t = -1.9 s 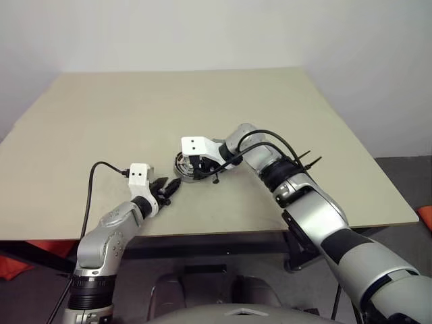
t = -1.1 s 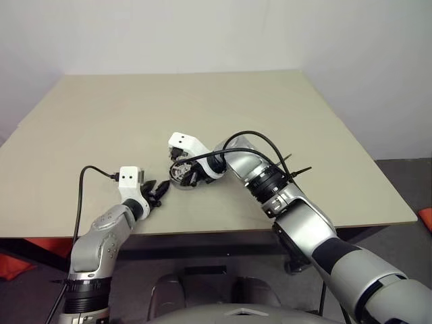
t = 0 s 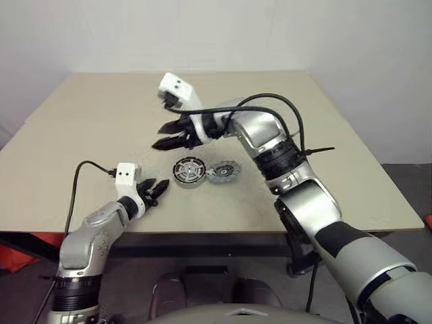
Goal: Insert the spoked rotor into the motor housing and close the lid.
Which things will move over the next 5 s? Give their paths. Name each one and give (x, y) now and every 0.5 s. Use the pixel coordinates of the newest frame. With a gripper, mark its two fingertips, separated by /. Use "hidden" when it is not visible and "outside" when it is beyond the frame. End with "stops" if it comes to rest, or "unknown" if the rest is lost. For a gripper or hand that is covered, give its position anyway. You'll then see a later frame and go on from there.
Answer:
gray motor lid: (224, 171) (224, 171) (224, 171) (223, 167) (210, 158) (196, 159) (191, 164) stops
left gripper: (156, 179)/(169, 180) (147, 177)/(161, 178) (139, 176)/(152, 176) (135, 175)/(148, 177) (130, 175)/(144, 176) (126, 174)/(140, 175) (126, 173)/(141, 174) stops
right gripper: (151, 146)/(157, 132) (186, 159)/(191, 149) (221, 171)/(224, 166) (234, 170)/(236, 167) (214, 158)/(216, 155) (197, 161)/(199, 157) (191, 159)/(194, 155) (189, 152)/(195, 146) (183, 159)/(197, 144) (182, 168)/(196, 153) (182, 170)/(195, 154)

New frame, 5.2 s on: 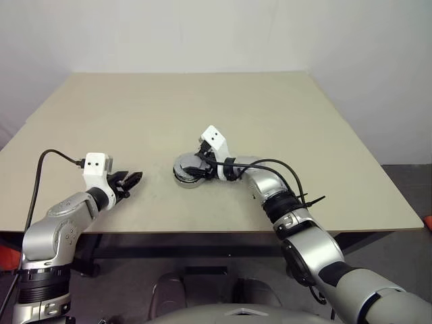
gray motor lid: (190, 166) (189, 168) (190, 170) (192, 173) stops
left gripper: (128, 171)/(142, 172) (128, 171)/(142, 172) (128, 171)/(142, 172) (128, 171)/(142, 172) (128, 171)/(142, 172) (128, 171)/(142, 172) (151, 166)/(159, 169) (179, 161)/(181, 165) (191, 163)/(190, 168) (178, 169)/(178, 173) (170, 166)/(169, 170)
right gripper: (182, 169)/(194, 155) (182, 172)/(192, 156) (184, 174)/(193, 158) (187, 178)/(194, 161) (187, 179)/(193, 161) stops

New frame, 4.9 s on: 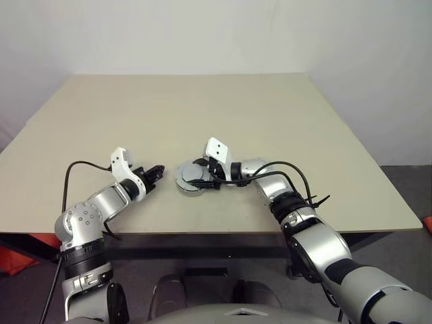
left gripper: (164, 166)/(163, 171) (194, 164)/(192, 169) (163, 140)/(160, 146) (158, 143)/(156, 149) (154, 146)/(152, 151) (154, 147)/(152, 152) (156, 148)/(154, 153) (161, 148)/(159, 153) (165, 149)/(163, 154) (171, 155)/(169, 160) (179, 164)/(176, 169)

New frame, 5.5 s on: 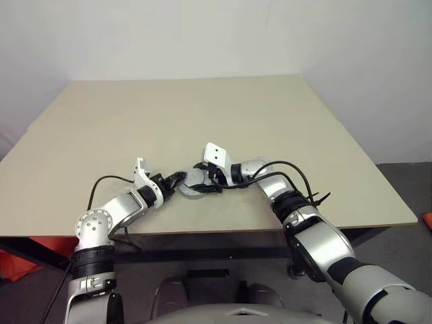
right gripper: (188, 187)/(193, 167) (189, 187)/(195, 164) (189, 190)/(194, 166) (188, 193)/(192, 168) (187, 190)/(192, 167) (187, 185)/(194, 163) (187, 175)/(196, 156) (200, 160)/(208, 152) (217, 164)/(221, 164) (209, 178)/(214, 178) (194, 176)/(204, 182)

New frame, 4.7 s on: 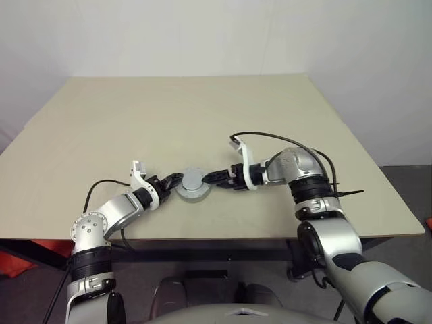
gray motor housing: (193, 186) (190, 184) (189, 184) (187, 185) (186, 183) (186, 182) (177, 166) (180, 157) (170, 137) (169, 132) (168, 137)
gray motor lid: (193, 182) (190, 180) (188, 179) (186, 181) (185, 179) (184, 178) (175, 162) (179, 153) (169, 132) (168, 128) (167, 132)
left gripper: (183, 174)/(181, 180) (179, 173)/(178, 179) (176, 174)/(175, 179) (173, 173)/(171, 178) (173, 173)/(171, 178) (172, 172)/(170, 178) (165, 159)/(164, 165) (149, 159)/(147, 166) (148, 155)/(147, 161) (147, 147)/(146, 163) (153, 132)/(160, 154)
right gripper: (202, 180)/(207, 180) (189, 173)/(201, 183) (187, 168)/(200, 179) (190, 171)/(199, 179) (192, 170)/(199, 178) (192, 169)/(199, 177) (184, 155)/(190, 163) (189, 146)/(193, 156) (182, 126)/(186, 138) (181, 122)/(186, 134) (179, 126)/(183, 138)

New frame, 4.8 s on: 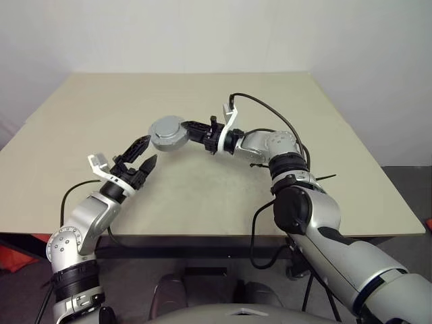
gray motor housing: (169, 135) (166, 140) (165, 142) (153, 142) (141, 142) (113, 151) (111, 159) (113, 162) (113, 157) (112, 150) (111, 144)
gray motor lid: (168, 130) (165, 136) (165, 138) (153, 139) (141, 139) (113, 148) (111, 156) (113, 159) (113, 156) (112, 152) (112, 149)
left gripper: (151, 135)/(157, 154) (157, 128)/(164, 153) (165, 131)/(166, 153) (154, 133)/(155, 153) (142, 134)/(144, 153) (113, 142)/(119, 160) (111, 150)/(117, 168) (108, 146)/(117, 169) (118, 143)/(126, 166) (131, 142)/(138, 163) (142, 140)/(148, 160)
right gripper: (180, 124)/(185, 136) (176, 129)/(181, 141) (176, 130)/(181, 142) (178, 122)/(185, 136) (181, 114)/(189, 129) (182, 115)/(191, 131) (182, 118)/(192, 133) (182, 120)/(192, 135) (182, 121)/(192, 136) stops

